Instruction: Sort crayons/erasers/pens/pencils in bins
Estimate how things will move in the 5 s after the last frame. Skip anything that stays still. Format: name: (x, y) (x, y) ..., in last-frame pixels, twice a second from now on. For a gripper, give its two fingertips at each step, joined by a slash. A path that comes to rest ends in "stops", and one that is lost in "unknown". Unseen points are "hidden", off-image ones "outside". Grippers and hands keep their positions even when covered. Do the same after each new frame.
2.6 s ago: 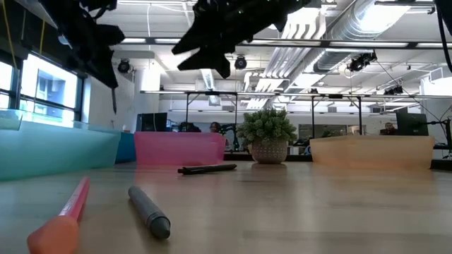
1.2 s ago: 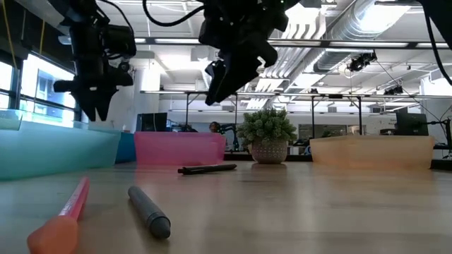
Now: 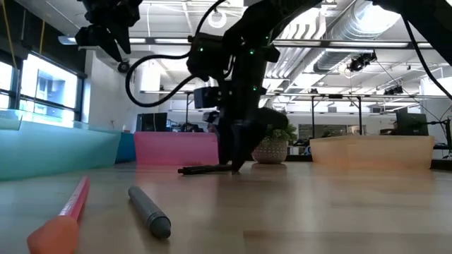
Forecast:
black pen: (207, 169) (209, 169) (210, 168) (208, 164) (191, 131) (163, 67) (147, 22) hidden hidden hidden (113, 26)
robot's left gripper: (120, 60)/(128, 53) (119, 60)/(127, 54) (101, 60)/(107, 53) (102, 62)/(105, 53) (92, 49)/(87, 35) (108, 49)/(100, 34) (122, 27)/(112, 10) outside outside outside (126, 30)/(125, 28)
robot's right gripper: (235, 169)/(224, 166) (238, 173)/(234, 172) (240, 174)/(240, 174) (238, 165)/(238, 165) (217, 138)/(216, 138) (182, 75)/(182, 75) (153, 24)/(153, 24) outside outside (141, 1)/(144, 7) (160, 36)/(166, 50)

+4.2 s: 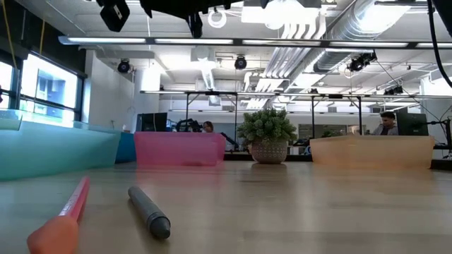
black pen: hidden (122, 18) (93, 42) (56, 73) (43, 85) hidden hidden hidden hidden hidden hidden
robot's left gripper: outside (141, 0)/outside (110, 46)/(109, 44) (65, 80)/(65, 79) (46, 99)/(46, 98) (35, 111)/(34, 110) (34, 113)/(33, 111) (27, 113)/(26, 107) (43, 83)/(43, 73) (73, 58)/(74, 46) (73, 58)/(74, 46)
robot's right gripper: outside (146, 12)/(150, 24) (169, 44)/(176, 58) (213, 74)/(221, 85) (263, 111)/(274, 118) (336, 118)/(354, 123) outside outside outside outside outside

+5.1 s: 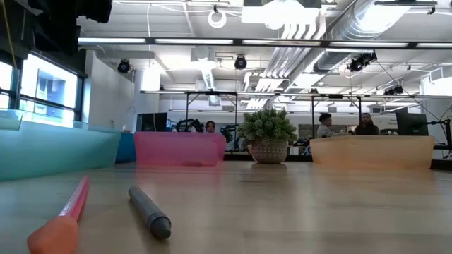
purple pen: hidden hidden hidden hidden (432, 169) (410, 149) (347, 81) (291, 32) hidden hidden hidden
robot's left gripper: (73, 58)/(75, 46) (74, 58)/(75, 46) (75, 59)/(76, 47) (72, 57)/(72, 44) (67, 57)/(67, 43) (65, 63)/(63, 42) (83, 36)/(72, 5) (96, 5)/outside (80, 3)/outside outside outside
robot's right gripper: outside outside outside outside outside outside (451, 88)/outside (224, 3)/(227, 6) outside outside outside

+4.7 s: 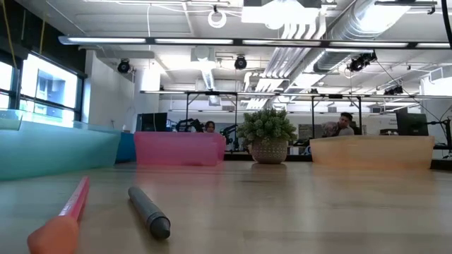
purple pen: hidden hidden hidden hidden (49, 40) (43, 52) (33, 73) (23, 93) (23, 106) hidden hidden
robot's left gripper: outside outside outside outside (84, 17)/(83, 14) (59, 51)/(59, 50) (47, 89)/(47, 88) (22, 109)/(23, 108) (20, 122)/(21, 122) (27, 127)/(30, 125) (21, 111)/(27, 105)
robot's right gripper: outside outside outside outside outside (162, 6)/(176, 22) (169, 19)/(183, 33) (177, 24)/(192, 38) (181, 20)/(196, 35) (182, 11)/(197, 28) outside/(200, 15)

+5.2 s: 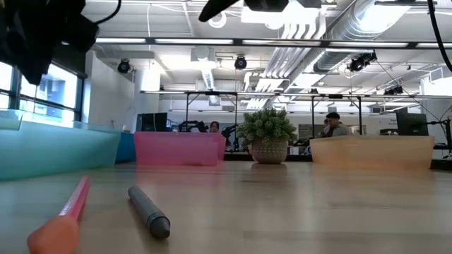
robot's left gripper: (38, 90)/(45, 81) (21, 74)/(23, 62) (21, 76)/(22, 65) (24, 77)/(24, 66) (25, 45)/(18, 24) outside outside outside (57, 20)/outside (18, 87)/outside (14, 88)/outside
robot's right gripper: outside/(203, 19) (172, 47)/(204, 71) (112, 112)/(166, 141) (120, 145)/(169, 164) (201, 121)/(231, 130) (230, 70)/(253, 81) (267, 41)/(284, 48) (291, 39)/(306, 43) stops

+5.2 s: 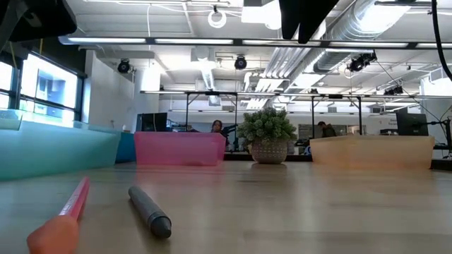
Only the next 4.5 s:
robot's left gripper: (12, 85)/outside outside outside outside outside outside outside outside (38, 133)/(15, 132) (163, 62)/(163, 58)
robot's right gripper: (290, 40)/(303, 43) (284, 43)/(298, 46) (280, 43)/(294, 46) (278, 43)/(293, 46) (277, 45)/(291, 48) (277, 45)/(292, 48) (283, 40)/(297, 42) (282, 27)/(296, 31) (283, 17)/(295, 21) outside/(294, 1)

